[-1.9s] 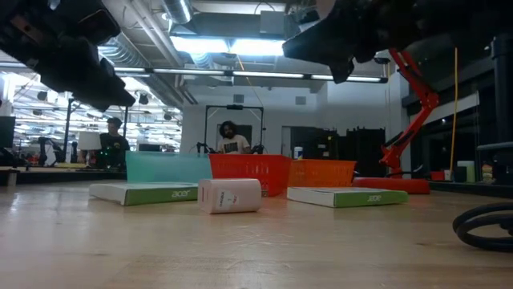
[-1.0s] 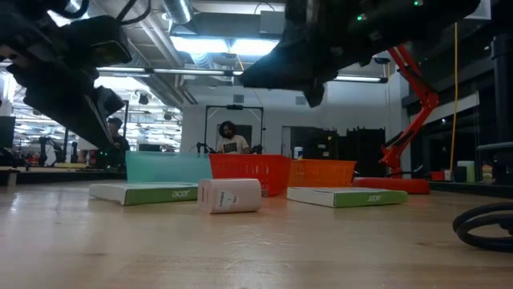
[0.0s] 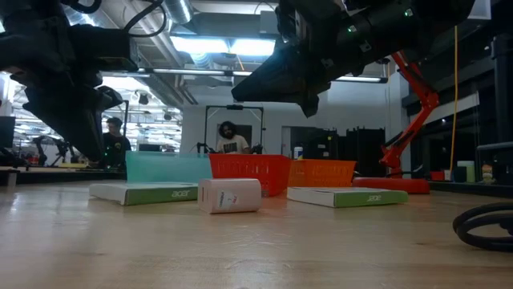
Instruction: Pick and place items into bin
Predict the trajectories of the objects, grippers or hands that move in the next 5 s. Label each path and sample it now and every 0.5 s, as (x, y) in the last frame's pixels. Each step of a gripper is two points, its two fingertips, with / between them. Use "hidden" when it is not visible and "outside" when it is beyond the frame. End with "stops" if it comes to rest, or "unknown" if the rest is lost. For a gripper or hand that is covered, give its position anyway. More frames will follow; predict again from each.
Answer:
green and white Acer box: (149, 193) (149, 193) (149, 193) (155, 189) (157, 186) (157, 184) stops
robot's left gripper: (99, 161)/(98, 161) (93, 177)/(92, 177) (98, 175)/(98, 175) (101, 186)/(101, 186) (100, 187)/(99, 187) stops
robot's right gripper: (235, 105)/(235, 105) (235, 105)/(235, 105) (235, 105)/(235, 105) (235, 105)/(235, 105) (239, 111)/(239, 112) (241, 118)/(244, 119) (224, 152)/(224, 139) (225, 168)/(224, 154) (220, 168)/(217, 152) (216, 172)/(212, 153) (216, 191)/(209, 169)

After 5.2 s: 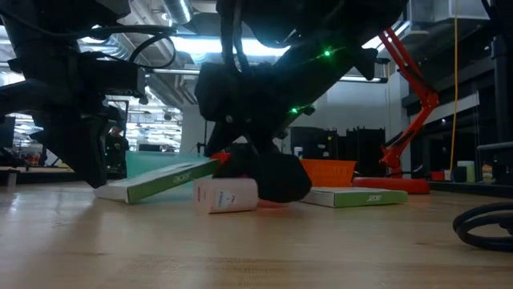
green and white Acer box: (155, 181) (155, 175) (158, 174) (162, 172) (162, 130) (193, 68) (236, 52) (261, 48) (268, 68) (262, 106) (259, 129)
pink USB charger: (226, 196) (216, 196) stops
robot's left gripper: (97, 189)/(96, 189) (96, 189)/(96, 189) (97, 188)/(97, 188) (110, 157)/(109, 157) (122, 91)/(122, 91) (111, 56)/(111, 56) (111, 46)/(111, 46) stops
robot's right gripper: (213, 185)/(207, 163) (202, 176)/(197, 153) (198, 174)/(195, 163) (202, 171)/(201, 169) (186, 136)/(186, 134) (235, 66)/(235, 64) (275, 67)/(276, 66) (300, 56)/(301, 55) (291, 102)/(292, 100) (281, 123)/(281, 121) (289, 107)/(288, 105)

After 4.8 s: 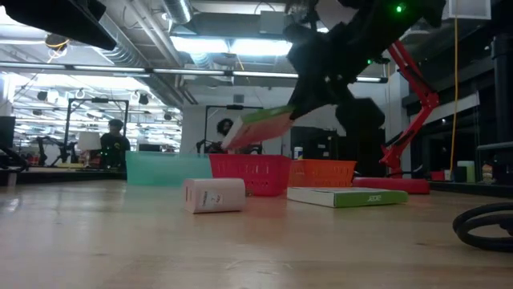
green and white Acer box: (258, 128) (261, 131) (263, 134) (262, 145) (259, 161) (256, 168) stops
robot's left gripper: (112, 46)/(112, 46) (118, 43)/(118, 43) (119, 40)/(119, 40) stops
robot's right gripper: (290, 120)/(289, 118) (292, 119)/(291, 117) (291, 123)/(290, 122) (291, 129)/(287, 124) (290, 131)/(284, 124) (289, 130)/(282, 123) (297, 138)/(291, 131) (287, 155)/(281, 147) (288, 156)/(282, 149) (286, 156)/(279, 149) (283, 160)/(276, 153)

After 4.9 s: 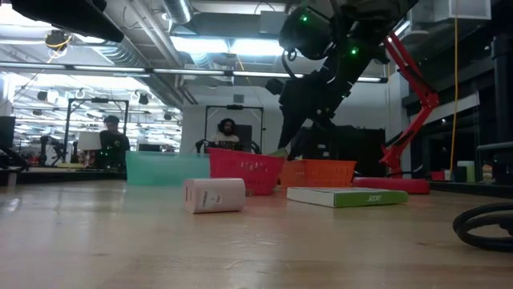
green and white Acer box: (253, 167) (249, 167) (239, 167) (229, 166) (219, 166) stops
red plastic basket: (245, 172) (242, 174) (231, 174) (221, 173) (210, 173) stops
robot's left gripper: (120, 37)/(120, 37) (120, 38)/(120, 37) (120, 37)/(120, 37) (120, 37)/(120, 37) (120, 37)/(120, 37) (120, 38)/(120, 38) (120, 37)/(119, 37) (151, 61)/(151, 61) (208, 90)/(208, 90) (232, 111)/(233, 111) (231, 114)/(234, 120)
robot's right gripper: (286, 163)/(279, 157) (282, 160)/(275, 153) (279, 160)/(273, 153) (276, 157)/(276, 156) (276, 154)/(276, 154) (281, 105)/(281, 105) (306, 83)/(306, 83) (333, 80)/(333, 80) (361, 91)/(361, 91) (363, 98)/(363, 98) (363, 99)/(363, 99)

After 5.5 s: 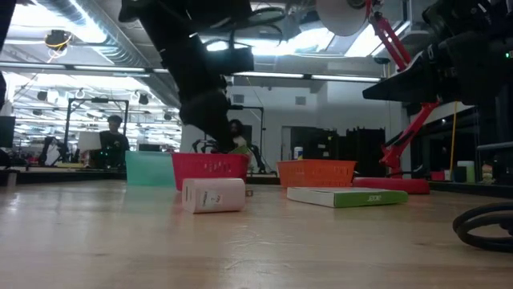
robot's left gripper: (229, 137)/(231, 147) (228, 145)/(230, 154) (231, 152)/(233, 163) (231, 151)/(234, 163) (231, 151)/(234, 160) (233, 154)/(233, 156) (234, 155)/(234, 155) (235, 161)/(235, 161) (241, 107)/(241, 107) (209, 31)/(209, 31) (135, 37)/(135, 37)

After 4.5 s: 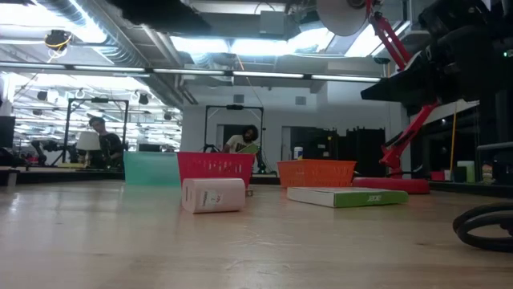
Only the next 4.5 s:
robot's left gripper: (209, 31)/(209, 31) (135, 37)/(135, 37) (104, 52)/(104, 52) (94, 48)/(94, 48) (101, 51)/(100, 51) (103, 45)/(103, 45) (104, 46)/(104, 46) stops
robot's right gripper: (362, 103)/(362, 103) (363, 98)/(363, 98) (360, 89)/(360, 89) (335, 44)/(335, 44) outside outside outside outside outside outside

